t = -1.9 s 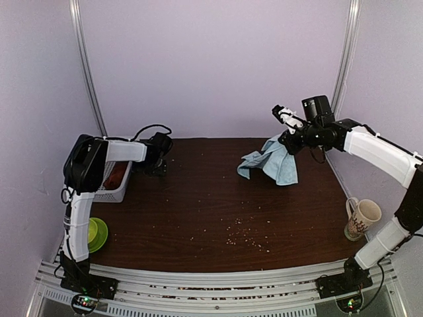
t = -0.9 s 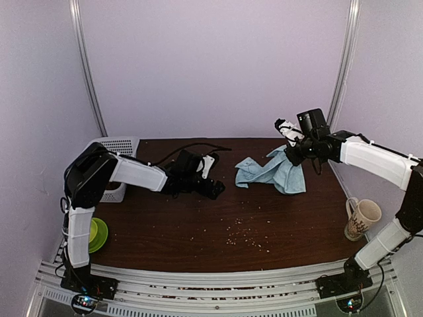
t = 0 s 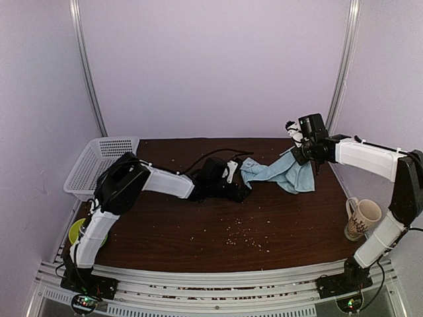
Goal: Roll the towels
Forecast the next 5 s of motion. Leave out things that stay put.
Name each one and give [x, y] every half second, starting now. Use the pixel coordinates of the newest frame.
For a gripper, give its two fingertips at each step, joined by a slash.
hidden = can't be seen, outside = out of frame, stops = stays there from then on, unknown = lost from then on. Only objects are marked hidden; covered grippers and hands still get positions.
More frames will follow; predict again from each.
light blue towel: [282, 173] [282, 172] [282, 172] [282, 172] [275, 176] [262, 182] [249, 189] [246, 189] [245, 189] stops
robot's left gripper: [233, 184]/[250, 192] [238, 182]/[253, 185] [238, 182]/[248, 184] [238, 184]/[244, 185] [241, 185]/[241, 185] [210, 185]/[210, 185] [184, 203]/[184, 203] [185, 203]/[185, 203] [183, 206]/[183, 206] stops
robot's right gripper: [301, 149]/[302, 149] [302, 150]/[302, 149] [301, 150]/[302, 150] [301, 150]/[302, 150] [301, 150]/[301, 150] [278, 159]/[278, 159] [268, 176]/[279, 160] [294, 205]/[296, 185] [290, 204]/[287, 186] [283, 203]/[279, 187] [278, 203]/[273, 189]

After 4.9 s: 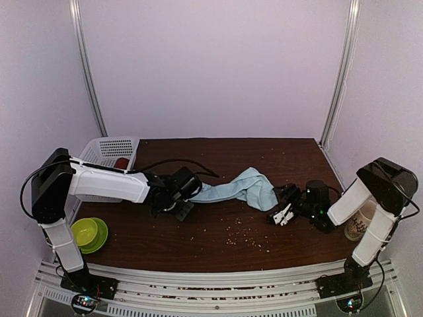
light blue towel: [242, 189] [242, 190] [242, 190] [242, 191] [242, 192] [241, 192] [238, 190] [234, 185] [235, 180] [246, 187] [259, 195]
robot's left gripper: [181, 206]/[181, 206] [181, 206]/[181, 206] [181, 206]/[181, 206] [182, 206]/[182, 206] [183, 206]/[183, 206] [183, 208]/[183, 208] [181, 206]/[181, 206] [167, 170]/[167, 170] [158, 153]/[158, 153] [154, 155]/[154, 155] [178, 174]/[178, 174]
robot's right gripper: [278, 204]/[273, 189] [280, 199]/[276, 185] [281, 198]/[276, 184] [275, 205]/[271, 194] [270, 210]/[267, 202] [265, 209]/[264, 207] [264, 203]/[264, 203] [275, 151]/[275, 151] [304, 147]/[304, 147] [338, 133]/[338, 133] [330, 148]/[330, 148]

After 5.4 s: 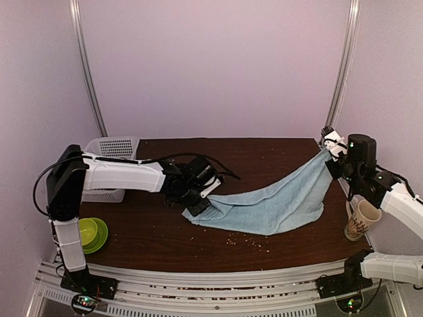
light blue towel: [274, 205] [279, 208] [277, 208] [276, 209] [277, 210] [277, 210] [278, 210] [279, 210] [282, 208] stops
robot's left gripper: [201, 204]/[201, 204] [202, 204]/[210, 211] [170, 170]/[193, 186] [180, 171]/[195, 196] [184, 176]/[193, 198] [193, 184]/[199, 208] [198, 189]/[202, 214] [204, 196]/[207, 220] [210, 207]/[211, 225] [216, 214]/[217, 228] [219, 220]/[219, 232]
robot's right gripper: [334, 151]/[334, 151] [330, 158]/[330, 158] [328, 160]/[328, 160] [324, 164]/[324, 164] [321, 165]/[321, 165] [322, 165]/[322, 165] [322, 165]/[322, 165] [319, 164]/[319, 164] [316, 158]/[316, 158] stops

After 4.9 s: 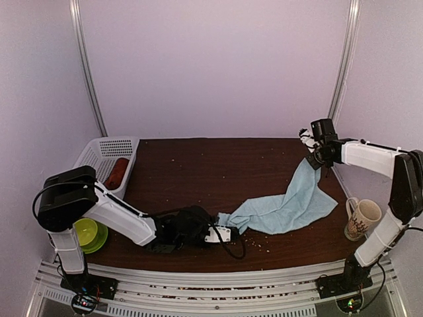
light blue towel: [285, 207] [284, 208] [283, 208] [282, 209] [281, 209] [279, 207] [266, 192] [250, 177] [239, 179] [232, 184] [233, 178]
robot's left gripper: [218, 218]/[218, 229] [221, 226]/[221, 237] [217, 222]/[218, 233] [220, 228]/[220, 237] [219, 233]/[219, 234] [221, 223]/[221, 223] [207, 182]/[208, 182] [153, 137]/[153, 137] [145, 141]/[145, 141] [165, 155]/[165, 155] [166, 154]/[166, 154]
robot's right gripper: [317, 155]/[317, 155] [317, 158]/[317, 158] [317, 159]/[317, 159] [316, 159]/[316, 159] [316, 159]/[316, 159] [314, 158]/[314, 158] [324, 128]/[324, 128] [345, 117]/[345, 117] [314, 147]/[314, 147] [300, 152]/[300, 152] [298, 149]/[298, 149]

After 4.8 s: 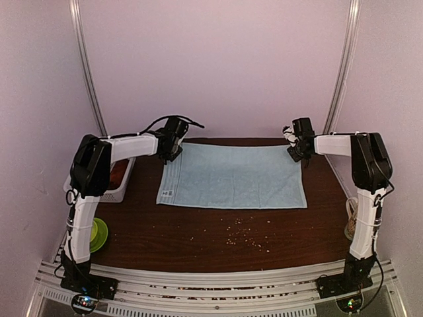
light blue towel: [233, 176] [235, 181] [233, 184] [232, 187] [231, 190] stops
robot's left gripper: [166, 147]/[166, 147] [162, 163]/[162, 163] [158, 160]/[158, 160] [159, 168]/[159, 169] [155, 173]/[155, 173] [153, 182]/[153, 182] [154, 189]/[155, 190] [153, 193]/[157, 196] [145, 179]/[165, 195] [157, 172]/[178, 186] [166, 171]/[188, 182]
robot's right gripper: [299, 150]/[299, 150] [301, 148]/[301, 148] [302, 164]/[302, 164] [302, 169]/[302, 169] [305, 174]/[305, 174] [304, 182]/[304, 182] [305, 185]/[305, 185] [304, 191]/[306, 187] [308, 190]/[314, 177] [294, 175]/[311, 162] [296, 183]/[311, 182]

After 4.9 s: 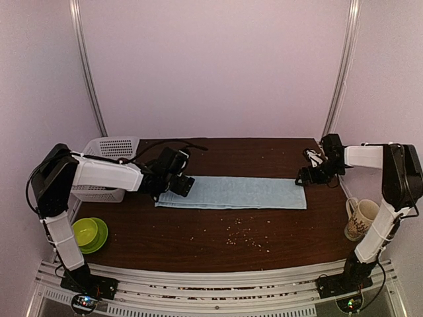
light blue towel: [231, 193] [231, 193] [231, 193] [229, 193] [227, 193] [227, 193] [245, 192] [248, 190] [241, 190] [234, 191] [229, 192]
robot's left gripper: [166, 171]/[188, 182] [160, 164]/[181, 169] [156, 169]/[175, 175] [150, 171]/[169, 177] [153, 171]/[173, 177] [151, 166]/[172, 172] [149, 168]/[171, 174] [147, 173]/[169, 180] [143, 179]/[166, 186] [137, 177]/[162, 183] [137, 178]/[162, 184]
robot's right gripper: [296, 183]/[311, 180] [298, 191]/[309, 191] [297, 192]/[307, 191] [296, 192]/[307, 191] [293, 189]/[301, 189] [295, 189]/[295, 189] [310, 188]/[310, 188] [307, 168]/[307, 168] [245, 163]/[246, 163] [217, 170]/[217, 170] [208, 178]/[208, 178]

